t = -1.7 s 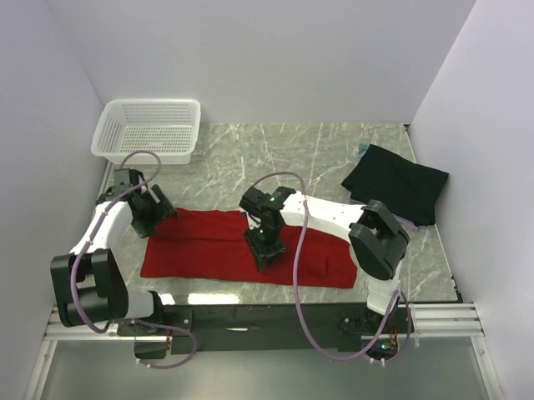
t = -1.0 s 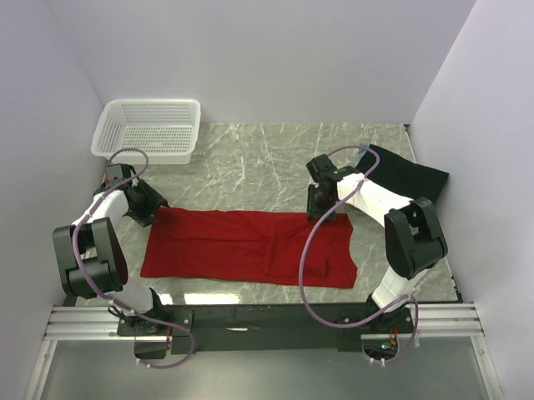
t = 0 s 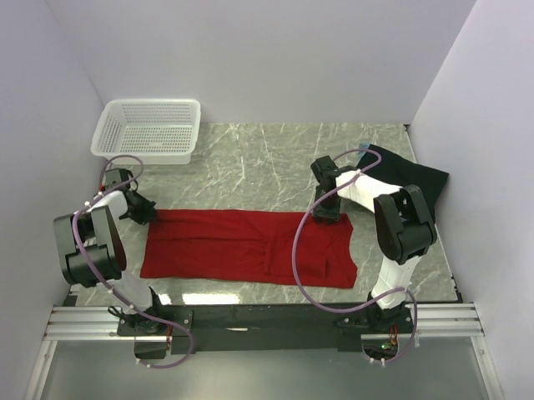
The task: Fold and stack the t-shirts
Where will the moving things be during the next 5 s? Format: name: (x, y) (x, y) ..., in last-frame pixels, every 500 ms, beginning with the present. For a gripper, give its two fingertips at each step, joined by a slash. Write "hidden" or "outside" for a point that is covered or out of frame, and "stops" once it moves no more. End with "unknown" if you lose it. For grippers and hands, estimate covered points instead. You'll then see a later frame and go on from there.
red t-shirt: (249, 248) (249, 248) (249, 248) (249, 247) (246, 244) (242, 238) (241, 234) (241, 233) (241, 231) stops
robot's left gripper: (157, 217)/(157, 217) (147, 227)/(155, 213) (140, 218)/(155, 199) (186, 228)/(202, 213) (182, 242)/(199, 225) (178, 242)/(196, 225) (183, 236)/(200, 219) (186, 242)/(203, 225) (193, 242)/(208, 225) (198, 252)/(213, 234) (200, 254)/(215, 235)
robot's right gripper: (318, 223)/(327, 224) (317, 222)/(327, 223) (308, 205)/(319, 206) (294, 227)/(305, 227) (289, 224)/(298, 225) (278, 196)/(286, 197) (270, 176)/(279, 177) (290, 216)/(299, 217) (295, 219)/(304, 220) (293, 191)/(300, 193) (283, 176)/(291, 180)

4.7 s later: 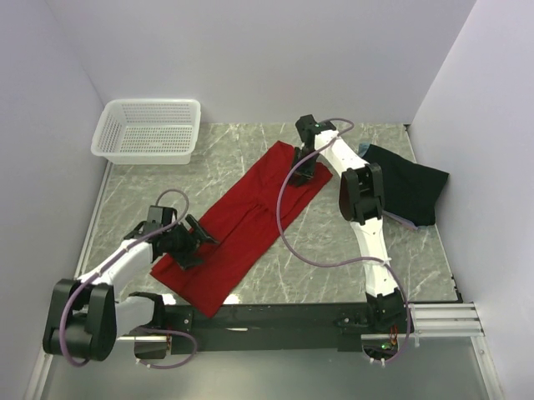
red t-shirt: (239, 227) (239, 227) (239, 227) (251, 222) (266, 215) stops
robot's left gripper: (204, 261)/(218, 242) (194, 253)/(211, 235) (196, 275)/(214, 257) (220, 278)/(239, 262) (257, 274)/(278, 260) (261, 256)/(285, 247) (214, 262)/(236, 252) (213, 264)/(232, 257) (211, 271)/(229, 264) stops
robot's right gripper: (289, 183)/(296, 186) (281, 171)/(290, 175) (271, 204)/(280, 206) (274, 194)/(283, 197) (283, 177)/(290, 180) (284, 175)/(292, 179) (289, 262)/(299, 263) (293, 290)/(303, 292) (296, 295)/(306, 296) (298, 294)/(309, 297) (301, 297)/(308, 299)

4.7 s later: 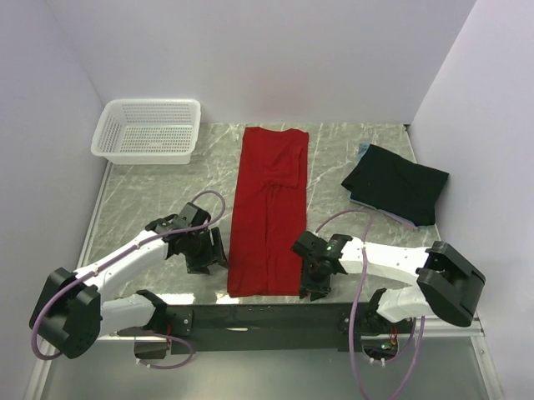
red t-shirt: (270, 213) (270, 213) (270, 213) (270, 213) (270, 210) (270, 200) (270, 191) (270, 184) stops
robot's left gripper: (210, 272)/(228, 265) (214, 277)/(232, 272) (223, 289)/(237, 287) (232, 294)/(234, 294) (234, 281)/(234, 281) (240, 255)/(240, 255) (239, 223)/(239, 223) (236, 201)/(236, 201) (240, 189)/(241, 189) (225, 186)/(244, 181) (222, 220)/(239, 215)
robot's right gripper: (300, 297)/(311, 299) (302, 297)/(305, 298) (304, 297)/(304, 297) (304, 297)/(304, 297) (305, 286)/(305, 286) (306, 255)/(306, 255) (305, 222)/(305, 222) (305, 197)/(305, 197) (306, 189)/(306, 189) (299, 186)/(314, 189) (304, 229)/(314, 230)

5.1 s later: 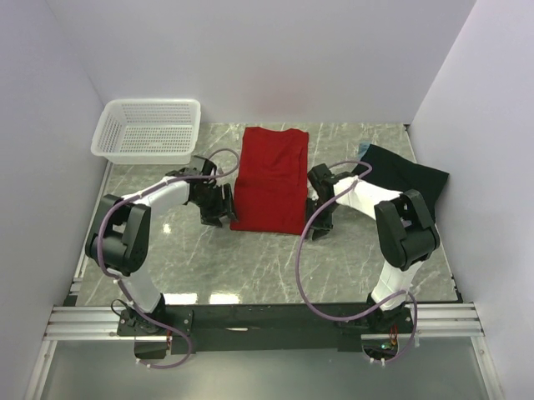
red t-shirt: (270, 182) (270, 182) (270, 182) (271, 182) (272, 188) (271, 202) (268, 219) (268, 213) (268, 207) (269, 203) (269, 200)
robot's left gripper: (223, 225)/(239, 220) (228, 228)/(241, 224) (237, 227)/(238, 227) (235, 224)/(235, 224) (236, 227)/(236, 227) (232, 238)/(232, 238) (226, 256)/(226, 256) (230, 238)/(230, 238) (237, 206)/(237, 206) (239, 186)/(239, 186) (236, 181)/(236, 181)
robot's right gripper: (304, 237)/(313, 239) (302, 237)/(309, 238) (304, 233)/(305, 233) (309, 235)/(309, 235) (312, 240)/(312, 240) (315, 247)/(315, 247) (316, 265)/(316, 265) (314, 241)/(314, 241) (312, 202)/(312, 202) (308, 178)/(308, 178) (306, 173)/(306, 173)

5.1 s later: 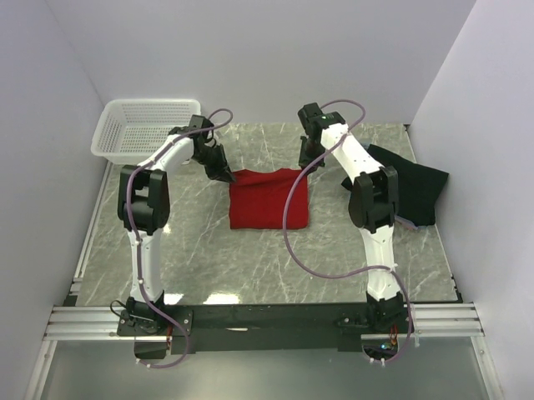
red t-shirt: (269, 199) (268, 199) (268, 198) (268, 198) (267, 199) (267, 199) (268, 199) (279, 197) (303, 187) (340, 170) (361, 157)
robot's left gripper: (236, 181)/(236, 181) (226, 177)/(239, 167) (224, 198)/(239, 189) (231, 202)/(239, 197) (231, 206)/(232, 206) (232, 208)/(232, 208) (233, 208)/(233, 208) (229, 209)/(242, 202) (223, 213)/(236, 206) (223, 215)/(237, 207) (225, 218)/(237, 210)
robot's right gripper: (306, 174)/(306, 174) (288, 162)/(309, 165) (290, 183)/(310, 188) (295, 201)/(315, 207) (294, 201)/(313, 208) (288, 197)/(305, 206) (276, 202)/(286, 206) (288, 202)/(289, 202) (319, 182)/(321, 182) (345, 152)/(348, 152) (364, 147)/(367, 148)

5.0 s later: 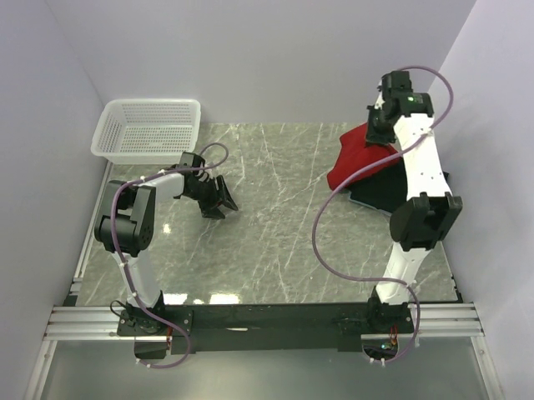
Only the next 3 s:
red t-shirt: (362, 157) (373, 150) (384, 157) (394, 164) (394, 172) (394, 177) (394, 177)
robot's left gripper: (225, 218)/(238, 210) (225, 219)/(238, 211) (225, 221)/(237, 213) (223, 226)/(236, 217) (216, 221)/(231, 213) (203, 194)/(220, 185) (175, 186)/(198, 175)
robot's right gripper: (366, 145)/(369, 146) (384, 146)/(386, 146) (392, 153)/(394, 154) (407, 157)/(428, 162) (407, 168)/(435, 176) (349, 180)/(377, 186) (308, 217)/(332, 220)

